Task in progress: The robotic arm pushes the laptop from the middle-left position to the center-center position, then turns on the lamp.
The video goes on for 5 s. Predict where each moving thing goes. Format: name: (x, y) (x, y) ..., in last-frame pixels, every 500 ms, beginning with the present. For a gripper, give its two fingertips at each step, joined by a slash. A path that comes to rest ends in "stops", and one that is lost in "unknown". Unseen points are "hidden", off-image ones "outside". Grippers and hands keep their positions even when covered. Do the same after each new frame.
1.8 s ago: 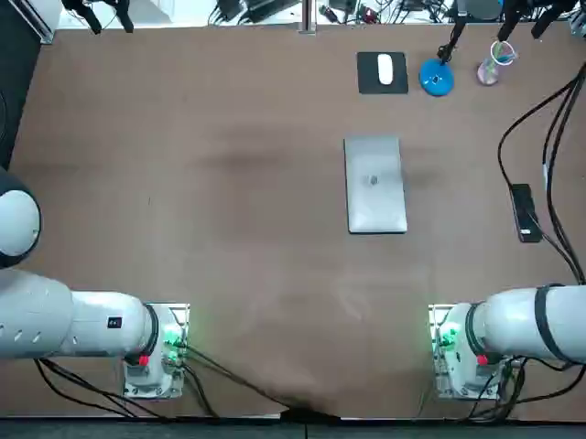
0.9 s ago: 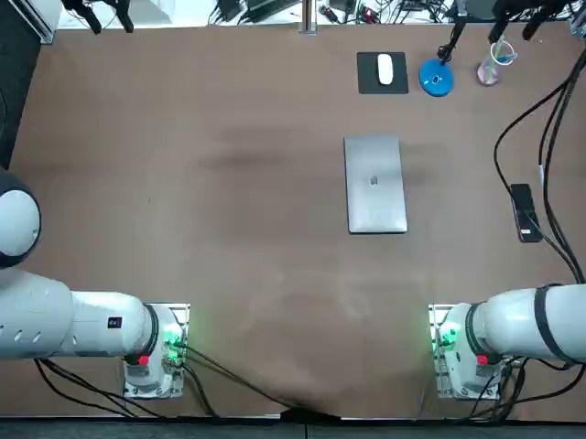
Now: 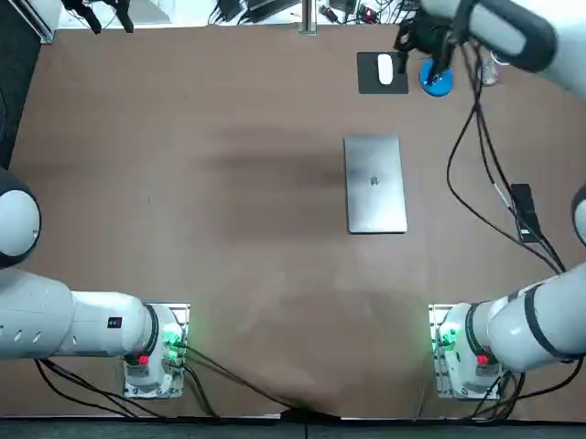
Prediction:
silver closed laptop: (375, 185) (375, 185) (375, 185) (375, 185) (375, 185) (375, 185) (377, 185) (385, 185) (391, 186) (393, 186) (399, 187)
right gripper: (401, 73)/(429, 83) (363, 106)/(383, 127) (343, 135)/(352, 164) (341, 152)/(345, 179) (338, 168)/(340, 194) (340, 177)/(341, 202) (347, 179)/(348, 203) (355, 178)/(355, 202) (362, 177)/(362, 201) (362, 179)/(363, 202) (368, 185)/(369, 209)

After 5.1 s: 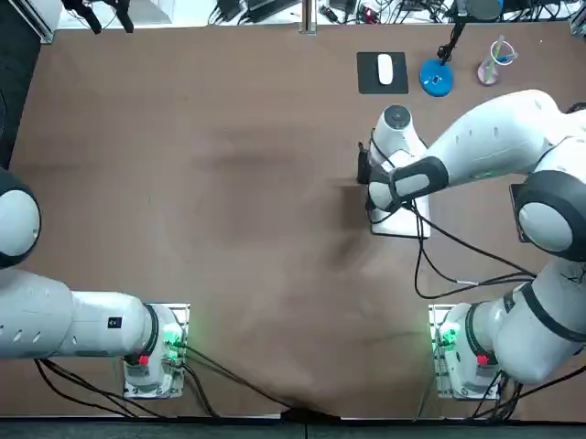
silver closed laptop: (400, 187) (412, 187) (425, 186) (430, 186) stops
right gripper: (369, 186)/(370, 210) (382, 186)/(382, 211) (394, 187)/(395, 211) (401, 183)/(404, 210) (400, 152)/(407, 178) (397, 115)/(408, 140) (406, 99)/(419, 106) (412, 91)/(424, 91) (421, 84)/(430, 84) (427, 82)/(435, 82) (430, 81)/(437, 81)

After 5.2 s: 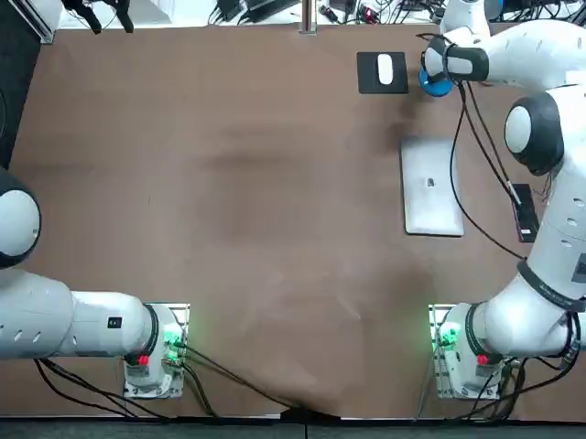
right gripper: (430, 80)/(438, 80) (432, 80)/(439, 80) (433, 80)/(440, 80) (429, 79)/(437, 79) (423, 79)/(433, 79) (418, 79)/(428, 79) (407, 73)/(419, 74) (425, 55)/(442, 59) (460, 35)/(493, 34) (479, 33)/(512, 34) (491, 33)/(525, 34)

